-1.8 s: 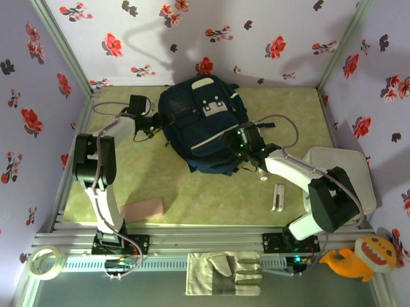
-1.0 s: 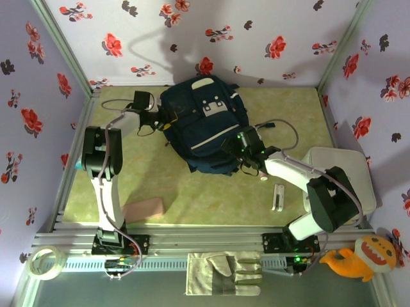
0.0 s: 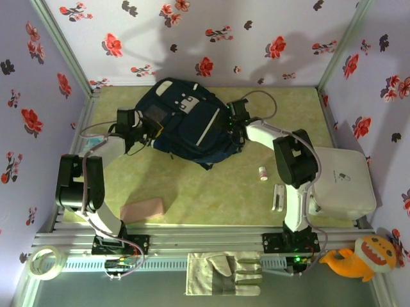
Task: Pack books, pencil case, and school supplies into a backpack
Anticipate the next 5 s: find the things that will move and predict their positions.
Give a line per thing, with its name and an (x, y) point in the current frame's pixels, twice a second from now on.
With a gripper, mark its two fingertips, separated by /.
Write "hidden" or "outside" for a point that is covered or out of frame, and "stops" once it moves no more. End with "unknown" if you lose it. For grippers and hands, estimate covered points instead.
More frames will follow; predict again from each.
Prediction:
robot's left gripper: (162, 128)/(162, 128) (165, 124)/(165, 124) (167, 125)/(167, 125) (172, 121)/(172, 121) (172, 120)/(172, 120) (172, 120)/(172, 120) (171, 121)/(171, 121) stops
robot's right gripper: (218, 122)/(231, 127) (218, 110)/(231, 115) (214, 126)/(229, 128) (183, 156)/(192, 154) (180, 148)/(185, 147) (182, 145)/(185, 145) (191, 148)/(192, 148) (206, 151)/(209, 151) (201, 154)/(208, 153) (197, 152)/(207, 152) (195, 153)/(201, 153)

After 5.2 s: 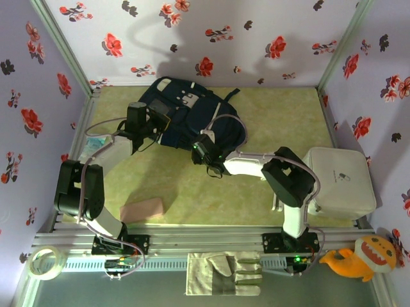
robot's left gripper: (168, 120)/(168, 120) (169, 121)/(169, 121) (168, 122)/(168, 122) (168, 123)/(168, 123) (169, 125)/(169, 125) (175, 123)/(175, 122) (159, 136)/(168, 126) (166, 152)/(172, 141) (170, 151)/(173, 145) (172, 148)/(172, 148) (172, 149)/(172, 148)
robot's right gripper: (195, 152)/(200, 152) (207, 152)/(207, 152) (226, 150)/(226, 150) (222, 150)/(224, 150) (235, 146)/(236, 146) (212, 162)/(212, 162) (191, 156)/(191, 156) (183, 154)/(183, 154) (183, 155)/(183, 155) (193, 156)/(193, 156) (221, 152)/(222, 152)

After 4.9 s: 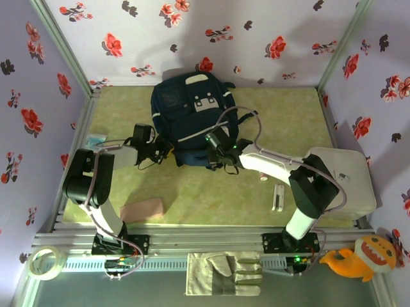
robot's left gripper: (172, 149)/(172, 148) (171, 148)/(172, 148) (148, 143)/(153, 136) (151, 151)/(157, 142) (153, 150)/(159, 141) (156, 150)/(157, 149) (160, 151)/(161, 150) (160, 140)/(168, 136) (182, 143)/(191, 146) (193, 144)/(197, 146) (195, 143)/(195, 143)
robot's right gripper: (216, 152)/(216, 152) (223, 154)/(223, 154) (192, 159)/(192, 159) (175, 152)/(175, 152) (175, 153)/(175, 153) (185, 156)/(185, 156) (201, 154)/(201, 154) (204, 150)/(205, 150) (200, 149)/(201, 149) (200, 149)/(201, 149) (209, 146)/(209, 146)

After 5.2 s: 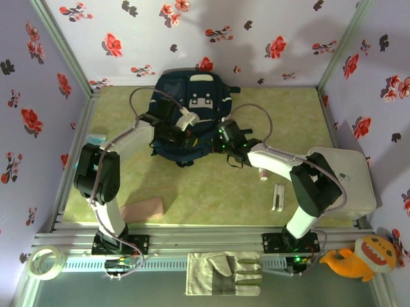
navy blue backpack: (190, 116) (190, 116) (189, 117) (189, 119) (191, 125) (193, 130) (193, 130) (193, 130) (191, 131) (190, 131) (188, 131)
robot's left gripper: (195, 142)/(195, 142) (191, 139)/(191, 139) (183, 137)/(183, 137) (184, 142)/(184, 142) (197, 146)/(206, 151) (194, 140)/(205, 151) (202, 145)/(210, 159) (202, 140)/(209, 153) (203, 143)/(208, 154) (200, 138)/(202, 141) (193, 140)/(194, 141)
robot's right gripper: (216, 141)/(216, 141) (224, 132)/(224, 132) (227, 127)/(227, 127) (229, 125)/(238, 128) (243, 124)/(258, 131) (248, 127)/(265, 135) (249, 128)/(265, 136) (249, 129)/(265, 138) (249, 130)/(265, 139) (242, 130)/(258, 137) (223, 117)/(233, 121)

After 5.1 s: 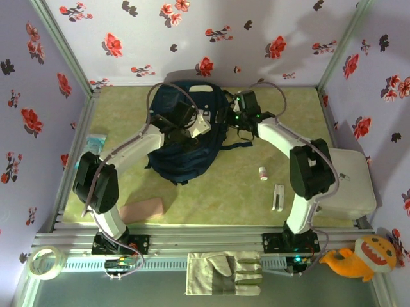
robot's left gripper: (193, 141)/(194, 142) (194, 142)/(194, 142) (194, 142)/(194, 142) (194, 143)/(194, 143) (194, 143)/(194, 143) (194, 143)/(194, 143) (194, 143)/(194, 143) (195, 145)/(195, 145) (198, 143)/(198, 143) (203, 137)/(203, 137) (208, 135)/(208, 135)
robot's right gripper: (219, 116)/(227, 119) (215, 114)/(222, 116) (218, 116)/(222, 117) (220, 115)/(220, 116) (219, 120)/(220, 120) (218, 125)/(221, 125) (217, 126)/(219, 126) (219, 133)/(219, 133) (219, 144)/(219, 144) (218, 144)/(219, 144) (214, 149)/(214, 149)

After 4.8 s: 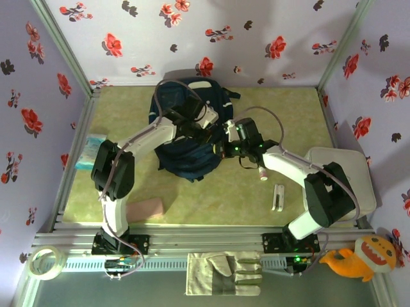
navy blue backpack: (191, 129) (193, 127) (193, 127) (192, 127) (190, 127) (187, 125) (186, 124) (186, 124) (188, 124) (196, 123) (199, 123)
robot's left gripper: (207, 136)/(207, 136) (210, 133)/(210, 133) (207, 131)/(207, 131) (207, 131)/(208, 132) (196, 132)/(204, 135) (195, 150)/(204, 149) (198, 146)/(205, 145) (202, 147)/(205, 146) (200, 145)/(200, 145) (192, 147)/(192, 147) (206, 144)/(206, 144)
robot's right gripper: (214, 149)/(214, 149) (221, 142)/(227, 144) (224, 122)/(229, 130) (211, 119)/(216, 127) (207, 129)/(209, 132) (202, 126)/(203, 128) (201, 126)/(202, 128) (201, 125)/(202, 127) (204, 123)/(205, 125) (216, 123)/(217, 125) (215, 123)/(218, 132)

